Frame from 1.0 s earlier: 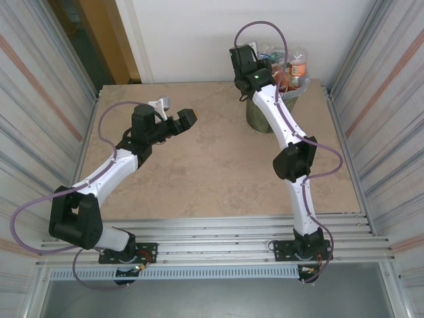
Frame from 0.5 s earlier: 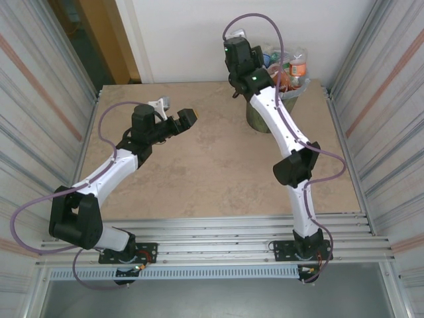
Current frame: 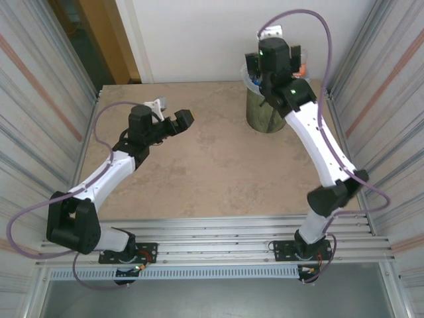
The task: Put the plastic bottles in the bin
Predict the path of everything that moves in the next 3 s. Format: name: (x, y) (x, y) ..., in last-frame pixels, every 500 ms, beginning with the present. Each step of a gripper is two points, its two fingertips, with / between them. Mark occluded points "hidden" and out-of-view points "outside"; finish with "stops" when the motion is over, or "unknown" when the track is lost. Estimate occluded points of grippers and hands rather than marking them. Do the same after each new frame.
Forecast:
robot's left gripper: (178, 122)/(193, 115) (140, 138)/(161, 132) (116, 156)/(141, 152) (119, 157)/(143, 156) (131, 152)/(154, 155) (130, 144)/(152, 146) (132, 146)/(153, 148)
robot's right gripper: (260, 54)/(291, 49) (308, 118)/(338, 124) (304, 150)/(330, 158) (294, 150)/(317, 155) (284, 150)/(305, 152) (280, 147)/(301, 147) (281, 146)/(301, 147)

